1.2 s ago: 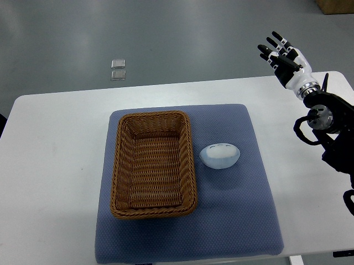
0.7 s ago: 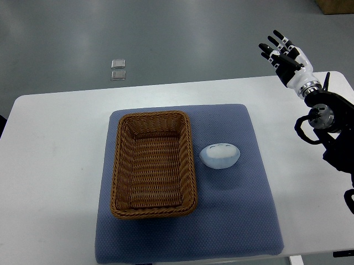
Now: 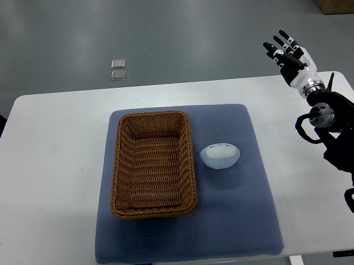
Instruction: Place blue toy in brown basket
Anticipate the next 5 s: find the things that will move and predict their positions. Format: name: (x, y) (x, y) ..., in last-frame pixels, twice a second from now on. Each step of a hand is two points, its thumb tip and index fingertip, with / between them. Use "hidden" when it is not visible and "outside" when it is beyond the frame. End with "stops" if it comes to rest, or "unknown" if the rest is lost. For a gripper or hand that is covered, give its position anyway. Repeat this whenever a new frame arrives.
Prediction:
light blue plush toy: (220, 156) (220, 156) (220, 156) (220, 156) (220, 156) (220, 156) (221, 149) (224, 141) (226, 133) (180, 121) (150, 136)
white and black robot hand: (275, 54)/(265, 44) (282, 45)/(270, 36) (273, 58)/(259, 42) (240, 102)/(224, 69) (244, 148)/(211, 123) (241, 161)/(209, 138) (239, 156)/(212, 135) (236, 146)/(216, 127) (234, 135)/(220, 119) (189, 125)/(173, 107) (161, 140)/(142, 122)

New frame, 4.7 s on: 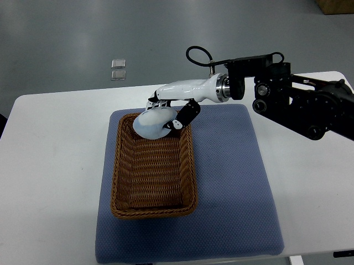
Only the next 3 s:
light blue plush toy: (155, 123) (147, 145) (160, 158) (157, 169) (164, 167) stops
white and black robot hand: (165, 126)/(148, 109) (158, 150)/(138, 131) (163, 155)/(132, 131) (168, 135)/(137, 107) (188, 67)/(175, 33) (231, 37)/(219, 29) (241, 54)/(232, 42)

